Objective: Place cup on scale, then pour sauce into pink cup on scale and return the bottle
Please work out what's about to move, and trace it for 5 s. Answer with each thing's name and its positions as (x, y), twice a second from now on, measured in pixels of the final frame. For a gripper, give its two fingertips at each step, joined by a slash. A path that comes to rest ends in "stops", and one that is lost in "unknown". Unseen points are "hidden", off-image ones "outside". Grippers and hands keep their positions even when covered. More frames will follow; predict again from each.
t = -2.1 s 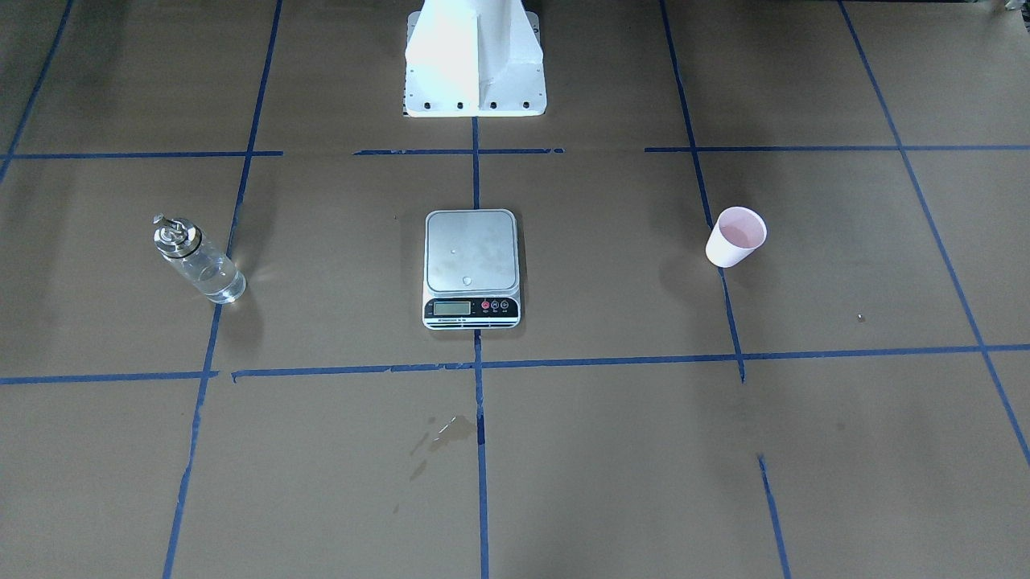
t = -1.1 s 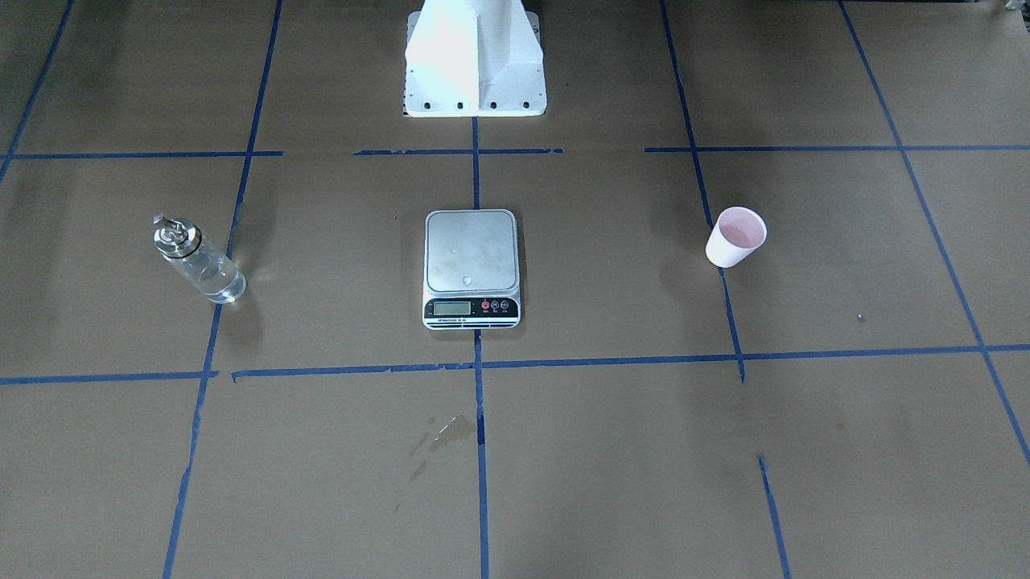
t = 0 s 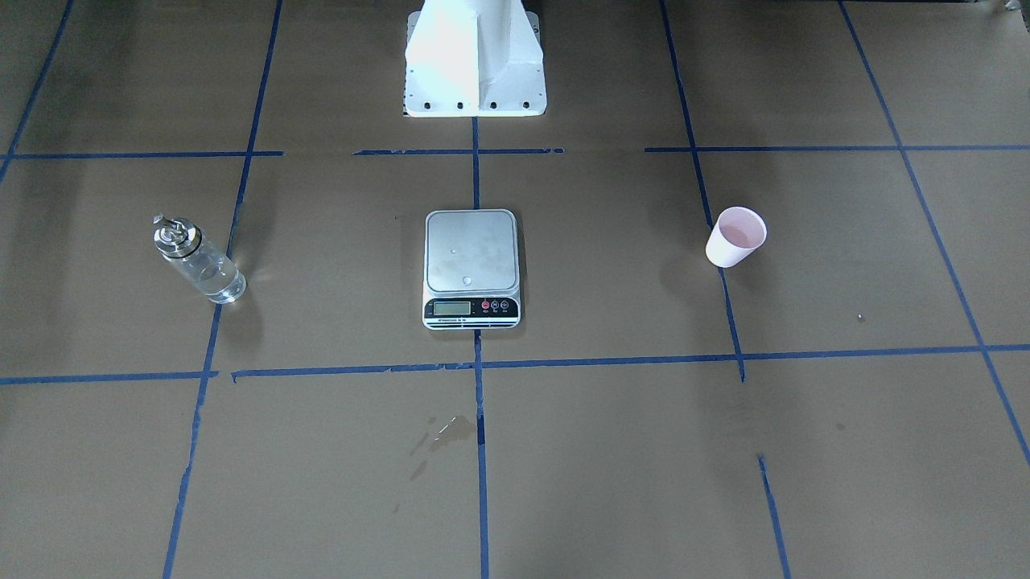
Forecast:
pink cup: (736, 236) (736, 236) (736, 236) (736, 236) (736, 236) (733, 236) (688, 243) (636, 250) (584, 257) (497, 243) (478, 244)
robot's left gripper: outside (1003, 312)/(930, 280) (830, 266)/(772, 242) (792, 253)/(743, 236) (775, 249)/(734, 234) (765, 249)/(740, 241) (753, 247)/(751, 246) (717, 261)/(716, 260) (608, 265)/(606, 264) (510, 247)/(508, 247) (497, 248)/(495, 247)

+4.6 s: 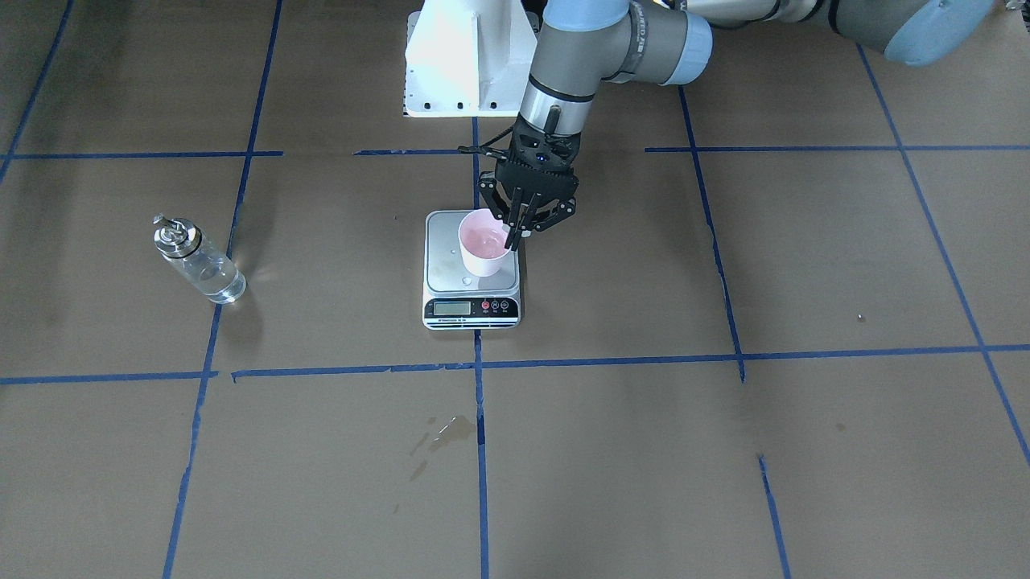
robot's left gripper: (505, 247)/(504, 246) (496, 248)/(495, 247) (493, 244)/(491, 244) (498, 244)/(483, 240) (541, 243)/(485, 226) (682, 281)/(615, 257) (995, 312)/(910, 279) outside outside outside outside
robot's right gripper: outside outside outside outside outside outside outside (49, 175)/outside (136, 146)/(76, 156) (209, 162)/(152, 166) (240, 204)/(184, 208)

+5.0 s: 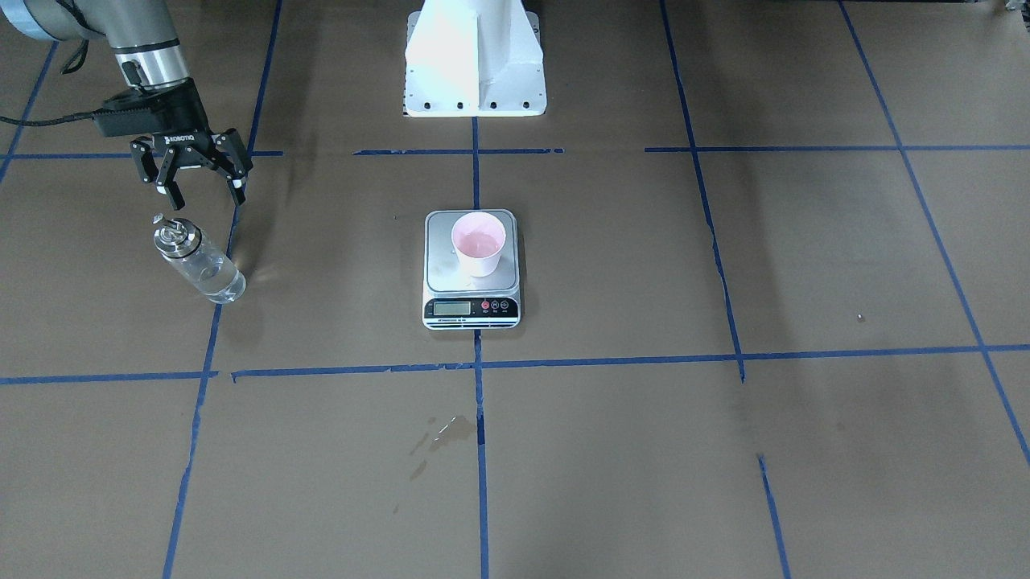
clear glass bottle with metal spout: (201, 262) (201, 262) (201, 262) (201, 262) (201, 262) (196, 263) (191, 263) (185, 263) (176, 257) (214, 255) (269, 253)
robot's right gripper: (240, 204)/(184, 208) (239, 230)/(184, 235) (234, 239)/(176, 245) (227, 246)/(167, 251) (237, 264)/(176, 269) (230, 269)/(170, 272) (216, 275)/(172, 277) (210, 275)/(162, 278) (202, 271)/(150, 275) (212, 272)/(158, 276) (269, 278)/(216, 281)

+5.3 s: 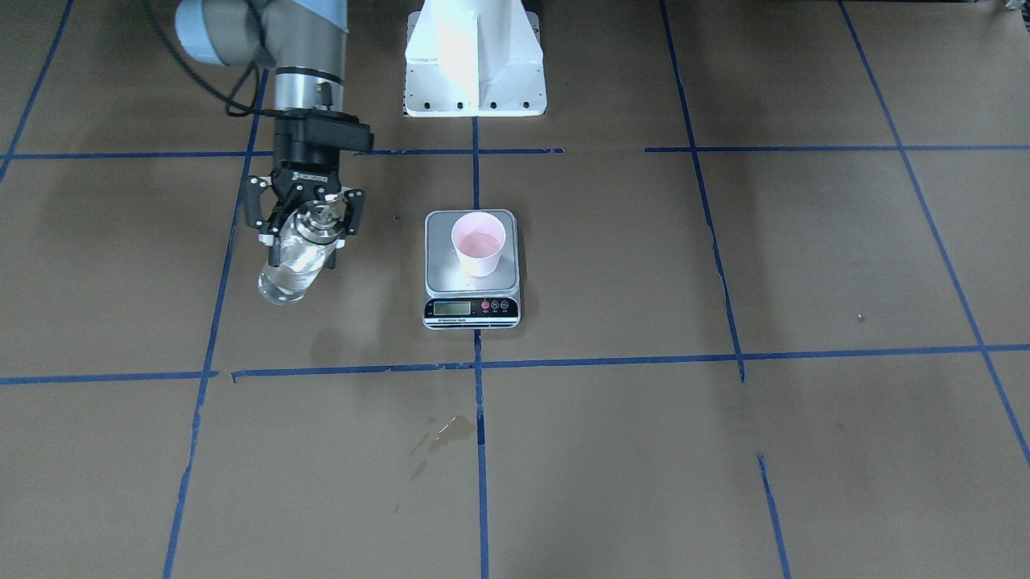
clear glass bottle with metal spout: (301, 253) (336, 241) (345, 247) (350, 255) (352, 253) (354, 251) stops
robot's right gripper: (326, 269)/(278, 268) (362, 255)/(323, 248) (359, 264)/(331, 254) (365, 273)/(348, 263) (369, 268)/(363, 255) stops

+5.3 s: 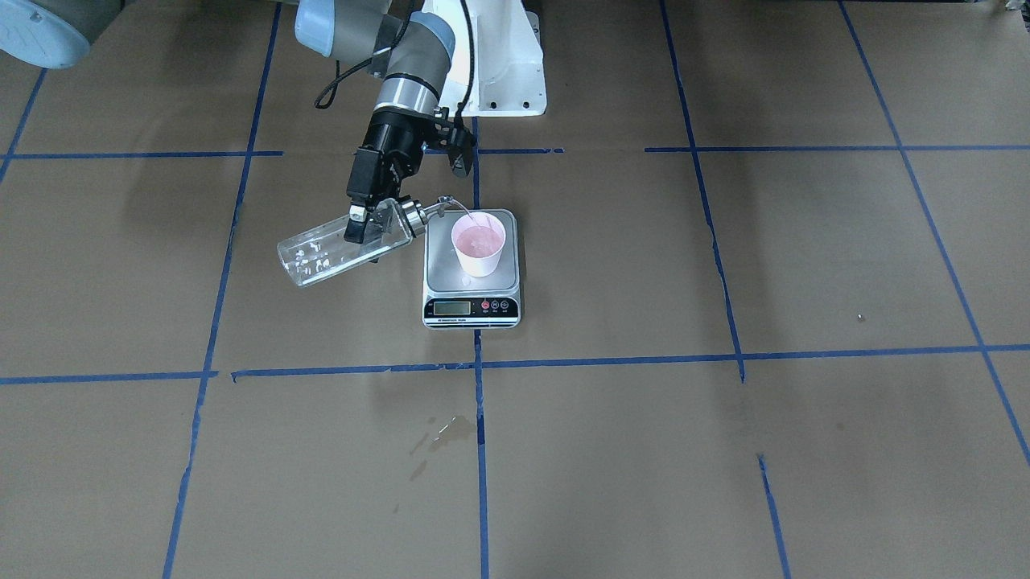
clear glass bottle with metal spout: (351, 243) (347, 235) (342, 227) (312, 231) (271, 240) (230, 248) (219, 252) (215, 255) stops
robot's right gripper: (367, 262)/(352, 246) (373, 248)/(334, 240) (371, 239)/(322, 237) (318, 252)/(270, 254) (261, 256)/(216, 257) (246, 262)/(203, 261) (237, 267)/(194, 265) (234, 270)/(192, 267) (232, 272)/(189, 269) (239, 269)/(178, 264) (248, 262)/(187, 258)

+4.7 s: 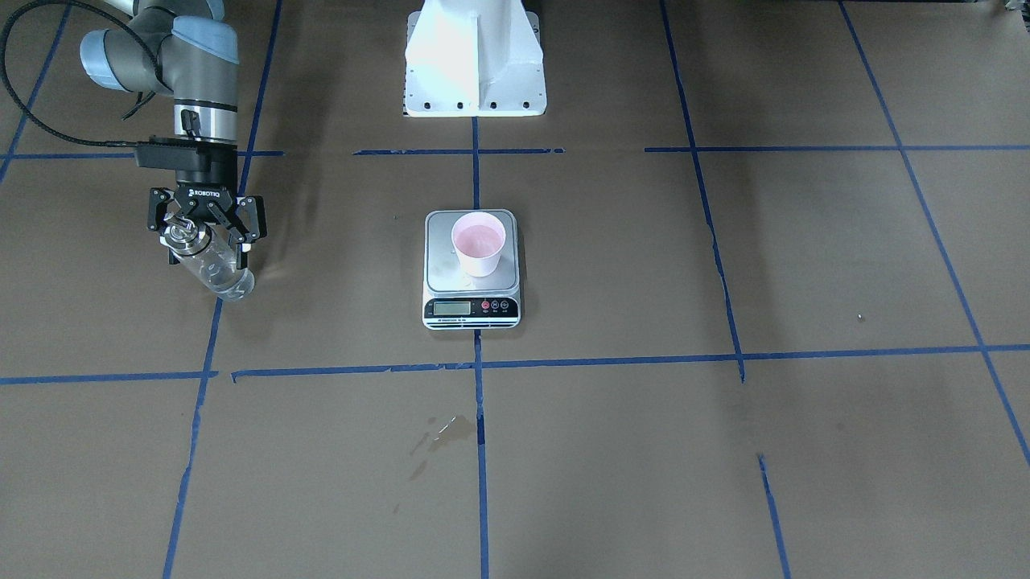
robot's right gripper: (240, 268)/(180, 263) (252, 255)/(191, 251) (255, 232)/(195, 230) (226, 202)/(165, 206) (146, 218)/(79, 227) (4, 210)/outside outside outside stops

